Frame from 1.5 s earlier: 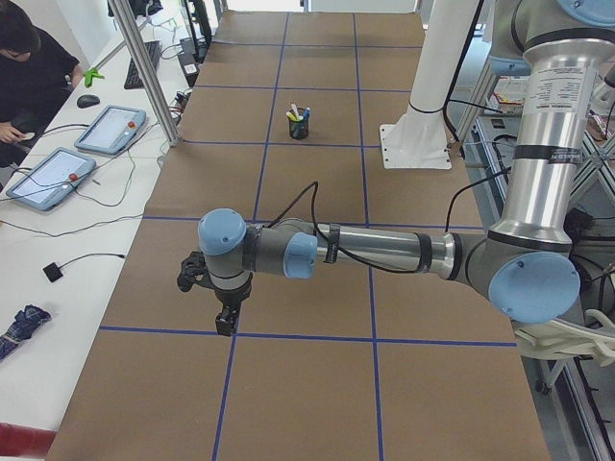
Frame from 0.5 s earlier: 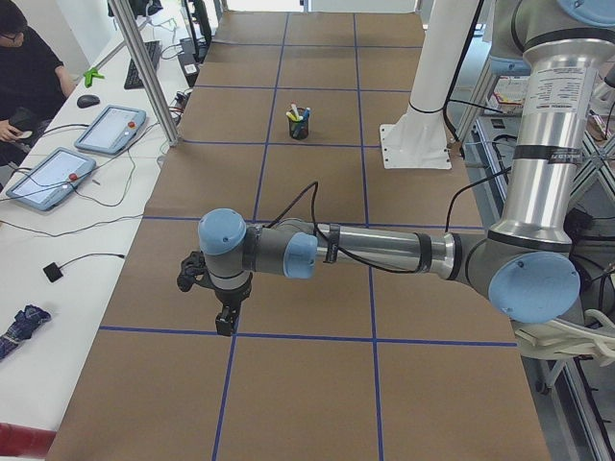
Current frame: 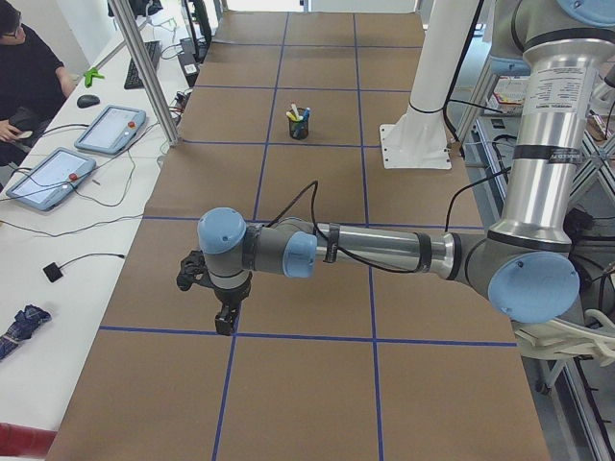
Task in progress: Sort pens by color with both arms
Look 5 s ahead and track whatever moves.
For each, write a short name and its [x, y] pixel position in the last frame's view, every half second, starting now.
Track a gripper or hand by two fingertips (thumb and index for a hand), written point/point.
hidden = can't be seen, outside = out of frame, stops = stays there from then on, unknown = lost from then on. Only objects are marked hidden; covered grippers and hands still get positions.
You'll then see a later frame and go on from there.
human hand on the left: [18, 131]/[23, 135] [33, 123]/[38, 127] [47, 115]/[52, 119] [58, 109]/[63, 111] [59, 105]/[65, 107] [61, 102]/[66, 104] [60, 94]/[67, 96] [57, 80]/[66, 85] [56, 74]/[65, 82] [57, 78]/[65, 88] [60, 85]/[66, 91]
human hand on the right: outside outside outside outside outside [63, 88]/[70, 92] [63, 85]/[71, 90] [63, 80]/[73, 86] [63, 72]/[72, 78] [63, 63]/[69, 68] [69, 68]/[76, 73]
robot's left gripper: [231, 330]/[244, 297] [230, 328]/[244, 295] [229, 318]/[243, 286] [232, 309]/[245, 277] [231, 305]/[245, 273] [226, 305]/[240, 273] [230, 300]/[245, 269] [233, 275]/[246, 245] [234, 259]/[246, 231] stops
robot's right gripper: [302, 7]/outside [302, 6]/outside [300, 4]/outside [293, 6]/outside [292, 13]/[292, 7] [289, 38]/[288, 33] [295, 59]/[295, 52] [308, 75]/[305, 66] [311, 94]/[306, 84] [309, 108]/[303, 97] [311, 108]/[304, 98]

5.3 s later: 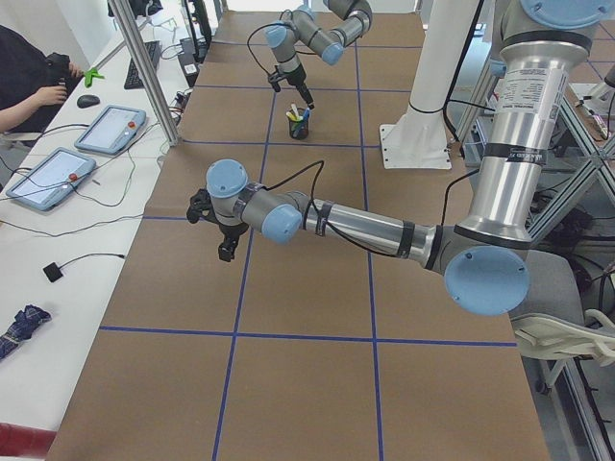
blue pen: [303, 121] [303, 121] [303, 121] [303, 121] [301, 121] [300, 121] [298, 121] [304, 107] [294, 93] [275, 78] [250, 80]
human hand on the left: [61, 88]/[67, 93] [51, 114]/[57, 116] [50, 118]/[55, 119] [49, 119]/[55, 120] [49, 119]/[55, 120] [49, 119]/[55, 120] [49, 119]/[55, 120] [45, 99]/[51, 103] [41, 94]/[47, 101] [37, 98]/[44, 106] [41, 103]/[47, 109]
robot's right gripper: [312, 109]/[306, 100] [313, 114]/[308, 106] [311, 114]/[308, 109] [308, 113]/[306, 109] [308, 114]/[305, 109] [308, 115]/[307, 112] [306, 112]/[305, 110] [310, 100]/[309, 98] [321, 79]/[320, 77] [294, 66]/[293, 64] [248, 76]/[248, 73]

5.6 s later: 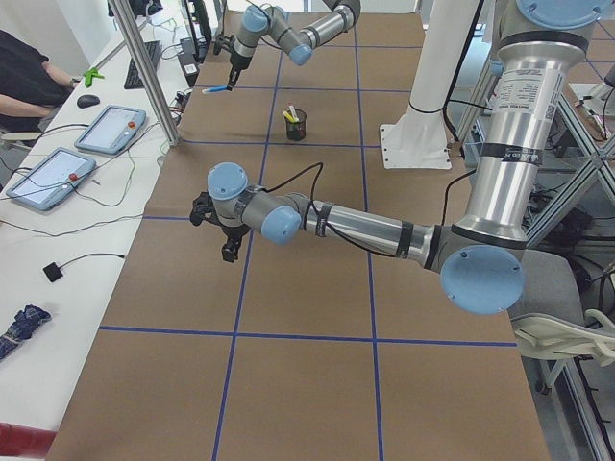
blue pen: [216, 89] [224, 108] [232, 125] [233, 129] [235, 133] stops
robot's left gripper: [235, 257]/[246, 230] [233, 258]/[245, 231] [232, 259]/[243, 232] [232, 259]/[243, 232] [223, 244]/[235, 218] [221, 185]/[233, 161] [246, 132]/[258, 111] [267, 108]/[283, 93] [272, 84]/[288, 71] [273, 68]/[288, 58] [275, 75]/[290, 66]
robot's right gripper: [228, 98]/[229, 95] [238, 117]/[238, 114] [244, 125]/[244, 122] [244, 127]/[244, 123] [236, 118]/[238, 106] [223, 83]/[227, 74] [225, 63]/[229, 53] [230, 57]/[232, 48] [234, 52]/[237, 43] [236, 47]/[239, 39] [242, 38]/[245, 31]

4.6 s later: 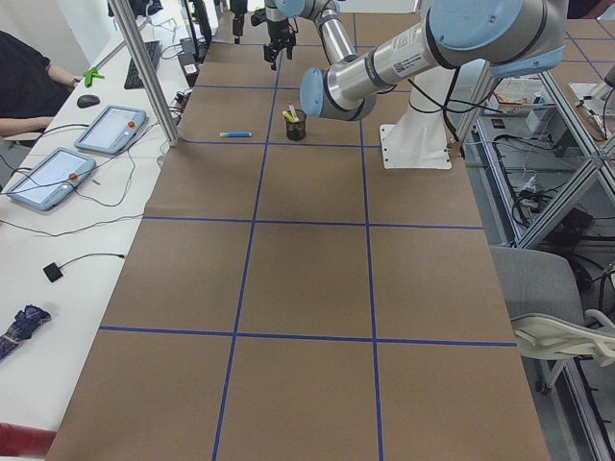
human hand on the left: [49, 118]/[55, 119] [49, 118]/[55, 119] [49, 118]/[55, 119] [49, 118]/[55, 119] [49, 118]/[55, 119] [49, 118]/[55, 119] [49, 118]/[55, 119] [49, 118]/[55, 119] [49, 117]/[55, 118] [49, 117]/[55, 118] [42, 107]/[48, 109]
robot's left gripper: [274, 70]/[289, 60] [275, 78]/[290, 69] [275, 88]/[291, 80] [282, 96]/[298, 88] [288, 99]/[304, 93] [285, 103]/[301, 97] [285, 105]/[300, 99] [287, 108]/[301, 103] stops
robot's right gripper: [237, 45]/[240, 37] [243, 36]/[246, 29] [248, 28]/[252, 23] stops

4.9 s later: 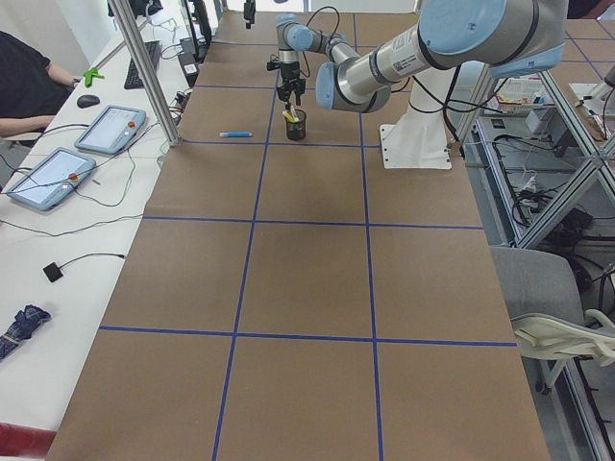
white marker with red cap: [296, 121] [296, 120] [296, 115] [295, 110] [293, 104] [280, 94] [263, 92] [242, 98] [222, 103] [214, 111] [216, 121]
human hand on the left: [49, 117]/[55, 118] [11, 61]/[16, 66] outside outside outside outside outside outside [60, 100]/[69, 103] [57, 103]/[66, 106] [54, 110]/[61, 111]
robot's left gripper: [288, 110]/[298, 106] [290, 111]/[296, 108] [292, 110]/[295, 108] [293, 107]/[295, 106] [287, 95]/[289, 93] [274, 84]/[276, 82] [254, 72]/[257, 71] [228, 85]/[230, 83] [212, 90]/[213, 86] [219, 112]/[219, 109] [222, 124]/[222, 120]

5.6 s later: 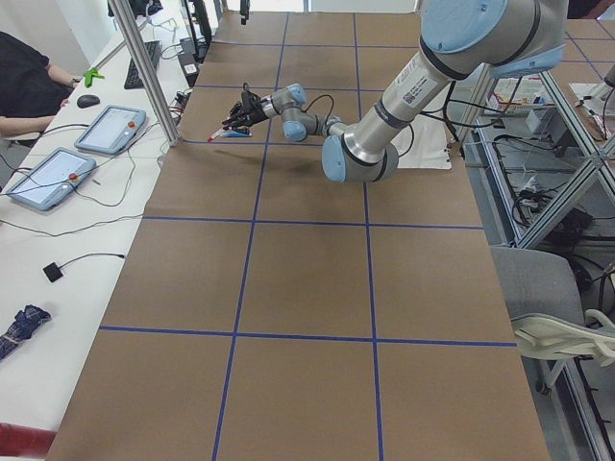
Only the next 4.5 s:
white marker with red cap: [219, 133] [221, 128] [227, 133] [233, 140] stops
human hand on the left: [49, 117]/[55, 118] [57, 109]/[65, 106] [61, 107]/[68, 102] [59, 108]/[67, 104] [55, 112]/[62, 110] [51, 116]/[57, 116] stops
robot's left gripper: [224, 128]/[223, 125] [226, 123]/[225, 119] [226, 124]/[226, 121] [231, 129]/[229, 115] [225, 111]/[226, 93] [210, 118]/[213, 100] [198, 148]/[204, 130] [193, 156]/[200, 138] [194, 158]/[200, 140] [194, 162]/[201, 144]
robot's right gripper: [244, 25]/[247, 21] [244, 25]/[247, 20] [244, 25]/[247, 20] [244, 25]/[247, 20] [245, 26]/[247, 21] [246, 27]/[249, 22] [251, 37]/[254, 32] [262, 53]/[272, 49] [277, 73]/[290, 69] [284, 87]/[299, 82]

